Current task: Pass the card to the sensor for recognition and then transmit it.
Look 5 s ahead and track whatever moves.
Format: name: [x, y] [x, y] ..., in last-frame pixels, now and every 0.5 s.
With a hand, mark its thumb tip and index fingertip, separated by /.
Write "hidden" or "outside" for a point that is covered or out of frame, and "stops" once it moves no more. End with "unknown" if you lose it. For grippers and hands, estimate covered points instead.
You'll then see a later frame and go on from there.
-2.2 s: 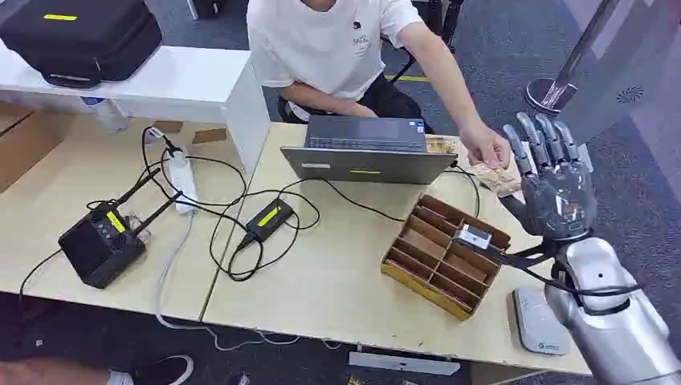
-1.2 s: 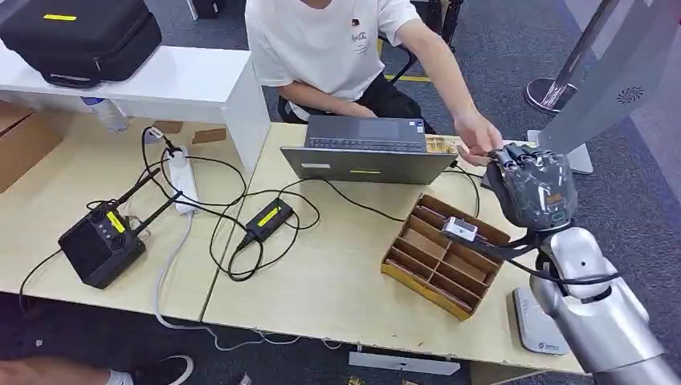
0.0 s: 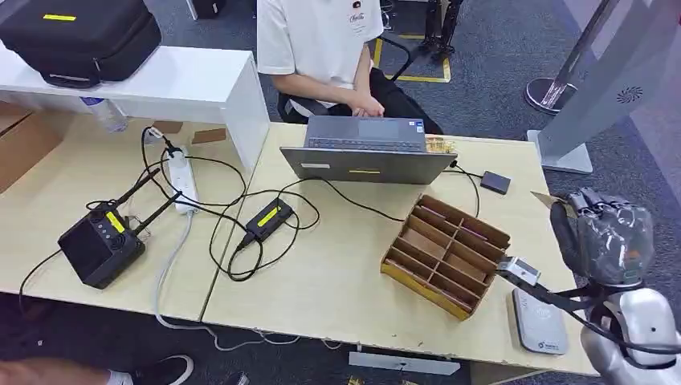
tan printed card: [557, 205] [562, 248] [567, 291] [570, 317] [571, 320] [603, 252] [537, 128] hidden hidden hidden [442, 145]
five-fingered robot hand: [555, 205]/[569, 200] [561, 250]/[571, 242] [567, 294]/[574, 285] [565, 319]/[571, 309] [564, 322]/[569, 312] [598, 254]/[609, 246] [528, 130]/[536, 119] [488, 113]/[488, 86] [464, 124]/[456, 77] [448, 155]/[442, 96] [446, 241]/[462, 194]
human hand on the right: [358, 112]/[368, 117] [355, 109]/[363, 117] [352, 107]/[358, 116] [352, 106]/[357, 116] [353, 106]/[358, 117] [364, 94]/[372, 107] [416, 98]/[439, 102] [434, 101]/[458, 105] [442, 102]/[462, 109] [439, 120]/[458, 127] [433, 147]/[452, 152]
human hand on the left: [375, 103]/[381, 115] [364, 104]/[370, 115] [354, 105]/[359, 116] [350, 105]/[355, 116] [349, 107]/[355, 117] [341, 110]/[345, 119] stops

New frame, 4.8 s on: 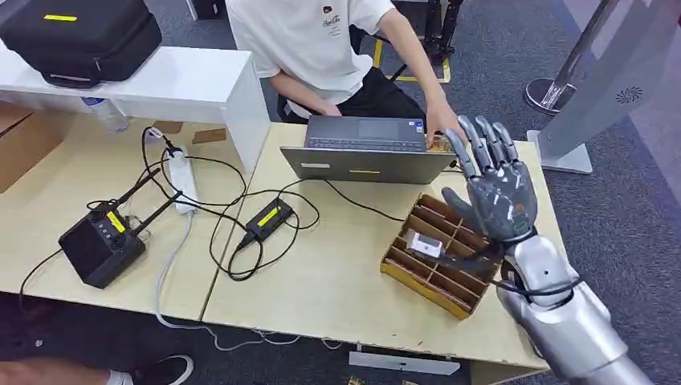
five-fingered robot hand: [445, 190]/[448, 132] [447, 318]/[483, 288] [451, 379]/[475, 311] [422, 383]/[429, 329] [408, 383]/[415, 318] [416, 364]/[423, 301] [426, 334]/[440, 275] [431, 328]/[445, 269] [435, 333]/[448, 273] [439, 332]/[455, 273] [444, 330]/[462, 272]
human hand on the right: [429, 146]/[450, 150] [438, 148]/[454, 154] [429, 146]/[449, 152] [428, 147]/[443, 152] [427, 147]/[443, 152] [428, 147]/[445, 152] [429, 146]/[442, 153] [427, 147]/[437, 153] [426, 147]/[435, 153] [428, 146]/[440, 153] [431, 145]/[447, 152]

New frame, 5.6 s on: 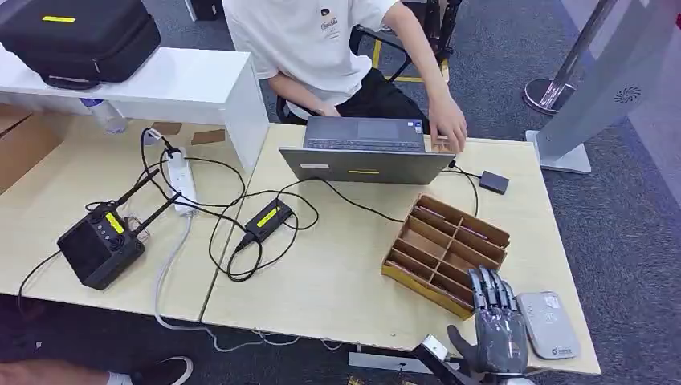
tan printed card: hidden hidden hidden hidden hidden hidden hidden hidden [491, 191] [510, 90] [499, 64]
five-fingered robot hand: [450, 328]/[471, 270] [449, 320]/[473, 264] [448, 311]/[468, 264] [448, 301]/[462, 273] [450, 296]/[459, 276] [451, 291]/[456, 280] [458, 259]/[463, 249] [468, 221]/[472, 210] [477, 182]/[481, 171] [497, 85]/[505, 72] [487, 62]/[495, 47]
human hand on the right: [434, 144]/[454, 151] [431, 147]/[450, 153] [430, 148]/[446, 153] [430, 148]/[447, 153] [429, 148]/[446, 153] [429, 148]/[446, 153] [431, 140]/[449, 146] [434, 129]/[452, 137] [436, 119]/[455, 128] [426, 118]/[450, 117] [437, 98]/[477, 94]

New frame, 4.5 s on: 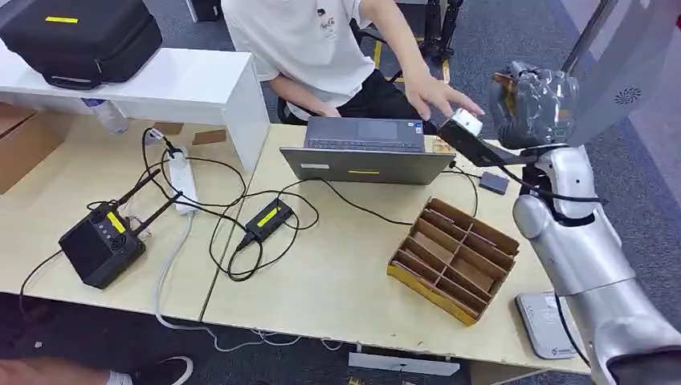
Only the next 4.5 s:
tan printed card: [510, 90] [499, 64] [483, 94] [467, 120] [452, 142] [445, 147] stops
five-fingered robot hand: [497, 85]/[505, 72] [487, 62]/[495, 47] [473, 96]/[481, 43] [464, 116]/[473, 41] outside outside outside outside outside outside
human hand on the right: [426, 118]/[450, 117] [437, 98]/[477, 94] [449, 110]/[475, 107] [453, 125]/[472, 123] [445, 142]/[464, 144] [435, 147]/[452, 153] [415, 93]/[427, 94] [393, 26]/[400, 19] [387, 10]/[393, 2] [385, 9]/[392, 1]

